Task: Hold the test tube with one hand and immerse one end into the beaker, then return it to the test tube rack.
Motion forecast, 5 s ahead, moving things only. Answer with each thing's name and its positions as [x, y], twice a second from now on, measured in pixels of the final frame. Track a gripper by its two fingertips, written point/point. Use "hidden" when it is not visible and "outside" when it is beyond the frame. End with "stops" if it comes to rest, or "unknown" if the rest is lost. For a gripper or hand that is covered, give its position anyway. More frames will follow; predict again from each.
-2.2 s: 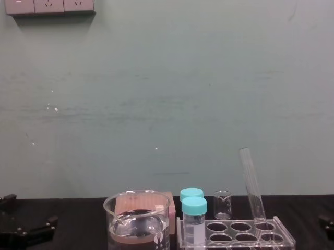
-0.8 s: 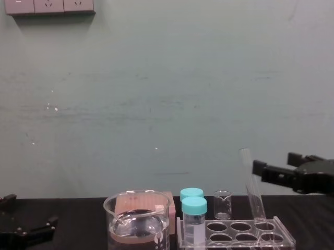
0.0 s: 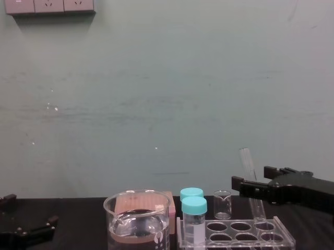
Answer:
glass test tube: [256, 204] [256, 204] [256, 204] [256, 204] [256, 204] [256, 202] [258, 184] [260, 163] [269, 113] [279, 94] [281, 102]
right gripper: [234, 183]/[266, 172] [228, 181]/[259, 170] [226, 186]/[257, 173] [229, 184]/[256, 174] [236, 182]/[250, 176] [239, 179]/[249, 174] [242, 160]/[253, 155] [246, 137]/[257, 133] [256, 86]/[268, 82] [266, 67]/[279, 64] [268, 76]/[281, 73]

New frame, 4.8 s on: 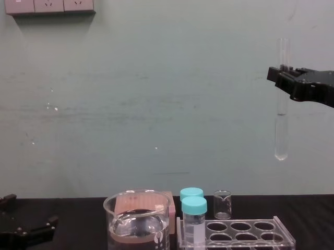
glass test tube: [282, 99] [280, 105] [277, 109] [267, 109] [195, 91] [131, 103] [131, 137] [134, 156] [136, 164] [138, 170] [139, 174]
right gripper: [269, 74]/[282, 70] [267, 80]/[279, 76] [264, 84]/[276, 81] [254, 84]/[266, 81] [184, 65]/[195, 62] [118, 73]/[130, 71] [117, 108]/[129, 105] [120, 128]/[132, 124] [122, 135]/[134, 132] [124, 140]/[135, 137] [125, 145]/[135, 141]

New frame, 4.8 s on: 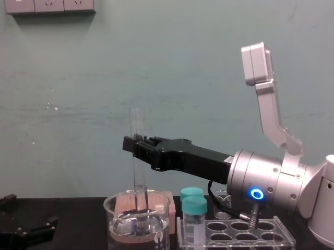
glass test tube: [139, 173] [138, 176] [138, 176] [138, 177] [138, 179] stops
right gripper: [125, 144]/[136, 140] [124, 146]/[135, 143] [124, 147]/[134, 143] [124, 148]/[134, 144] stops

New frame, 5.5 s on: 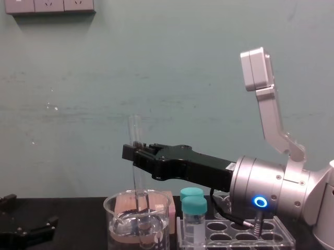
glass test tube: [139, 181] [139, 183] [139, 183] [139, 177] [139, 123] [189, 71] [236, 113] [264, 146] [267, 161] [267, 169] [265, 179]
right gripper: [125, 152]/[135, 148] [125, 154]/[135, 149] [125, 154]/[135, 149] [125, 148]/[135, 144] [125, 96]/[136, 93] [177, 41]/[189, 38] [224, 84]/[235, 81] [251, 118]/[263, 115] [254, 133]/[265, 130] [255, 142]/[266, 139] [252, 152]/[263, 148]

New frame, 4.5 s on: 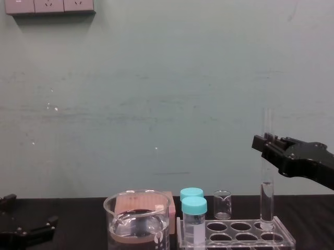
glass test tube: [267, 169] [265, 179] [266, 186] [266, 192] [267, 198] [267, 202] [267, 203] [267, 203] [263, 203] [259, 204] [259, 204]
right gripper: [255, 142]/[266, 139] [252, 152]/[263, 148] [253, 160]/[264, 156] [253, 165]/[265, 162] [254, 172]/[265, 168] [254, 176]/[265, 172] [253, 177]/[264, 173] [249, 178]/[266, 172] [270, 146]/[297, 140] [288, 130]/[323, 122] [299, 174]/[330, 164]

